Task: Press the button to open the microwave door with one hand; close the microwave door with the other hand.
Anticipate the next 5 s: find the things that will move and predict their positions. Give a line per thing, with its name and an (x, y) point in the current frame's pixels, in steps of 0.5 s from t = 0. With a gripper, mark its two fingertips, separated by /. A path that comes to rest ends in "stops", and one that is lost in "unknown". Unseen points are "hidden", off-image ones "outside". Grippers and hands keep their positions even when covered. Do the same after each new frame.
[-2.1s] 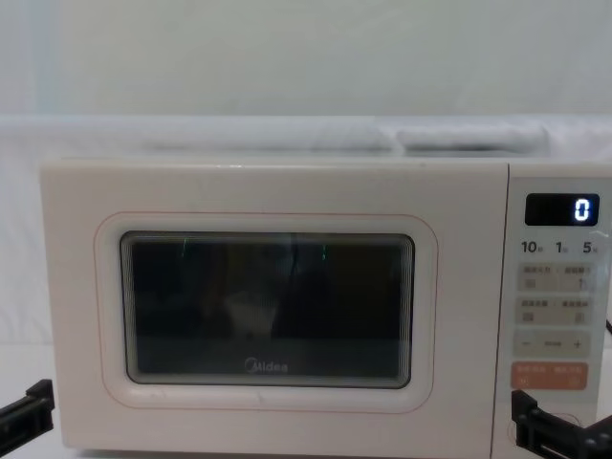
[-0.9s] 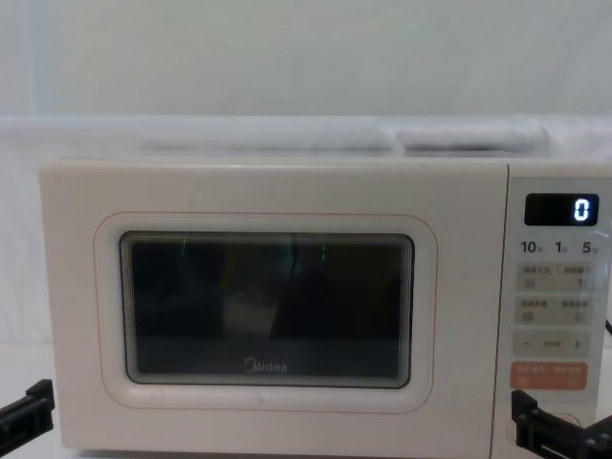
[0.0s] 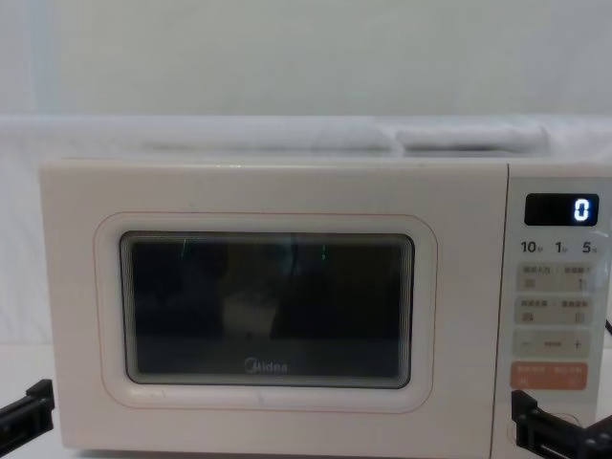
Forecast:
right gripper: (517, 402)/(610, 395) (528, 399)/(605, 390) (538, 396)/(598, 384) (556, 398)/(594, 390) (573, 401)/(591, 396) (583, 423)/(593, 421) (570, 441)/(580, 439) (553, 439)/(563, 437) (541, 431)/(552, 430) stops

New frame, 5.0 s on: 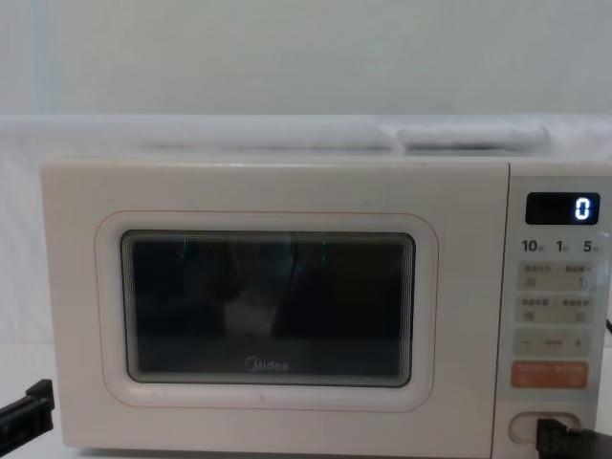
microwave door: (277, 309) (270, 313) (208, 334) (31, 345) (27, 346) stops
right gripper: (541, 430)/(552, 429) (533, 425)/(544, 424) (534, 424)/(544, 423) (547, 428)/(558, 427) (563, 429)/(573, 427) (561, 424)/(586, 418) (545, 424)/(605, 410) (532, 427)/(610, 408) stops

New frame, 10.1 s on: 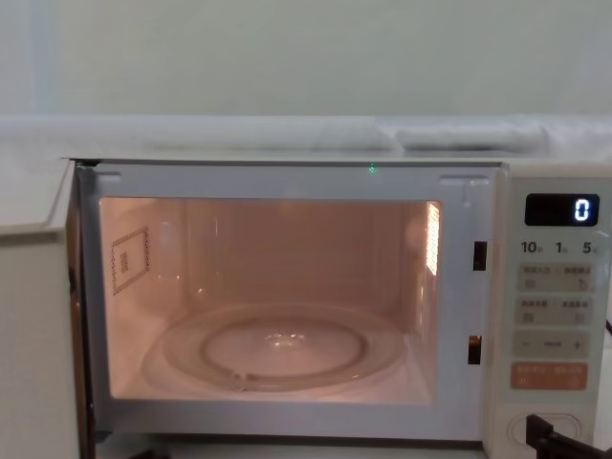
microwave door: (26, 346) (161, 340) (245, 331) (274, 324) (281, 319) (283, 315) (283, 312) stops
left gripper: outside (80, 223)/(71, 218) (197, 195)/(188, 190) (261, 206)/(251, 202) (269, 222)/(260, 218) (274, 226)/(265, 223) (279, 218)/(269, 215) (273, 219)/(263, 216) stops

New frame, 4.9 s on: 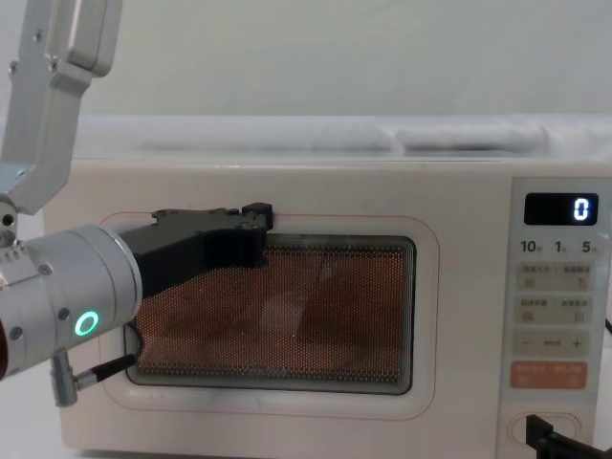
left gripper: (269, 217)/(259, 214) (270, 220)/(260, 217) (269, 222)/(259, 220) (260, 215)/(250, 212) (214, 208)/(204, 205) (135, 236)/(103, 232) (94, 298)/(36, 294) (75, 367)/(0, 362) (77, 400)/(0, 396) (77, 395)/(0, 391) (77, 393)/(0, 388)

